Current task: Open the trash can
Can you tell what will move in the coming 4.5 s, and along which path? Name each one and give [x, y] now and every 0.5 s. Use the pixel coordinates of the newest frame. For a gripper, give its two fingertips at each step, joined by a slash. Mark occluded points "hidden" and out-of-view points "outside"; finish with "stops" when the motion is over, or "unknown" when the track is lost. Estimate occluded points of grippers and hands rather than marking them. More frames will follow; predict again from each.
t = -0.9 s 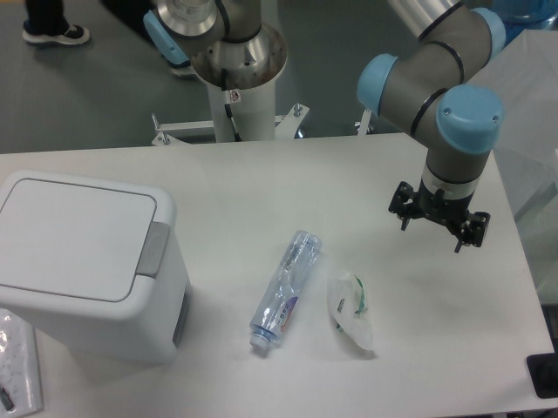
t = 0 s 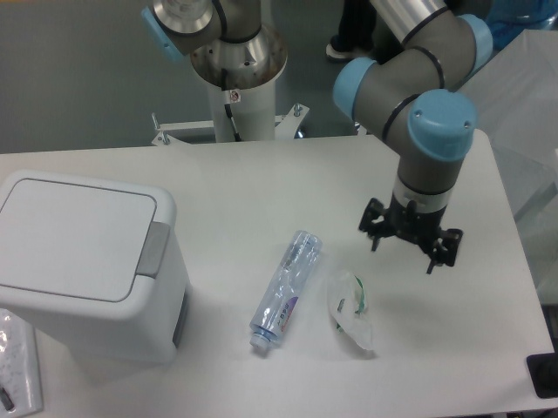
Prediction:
white trash can lid: [75, 239] [75, 239] [75, 239] [75, 239] [75, 239] [75, 239] [42, 223] [9, 207] stops
gripper: [425, 267]/[375, 245] [368, 296]/[309, 287] [305, 305]/[242, 295] [219, 283]/[153, 263] [214, 270]/[150, 251] [216, 277]/[153, 259] [218, 277]/[155, 259] [235, 276]/[171, 259] [351, 268]/[289, 257] [444, 250]/[384, 242]

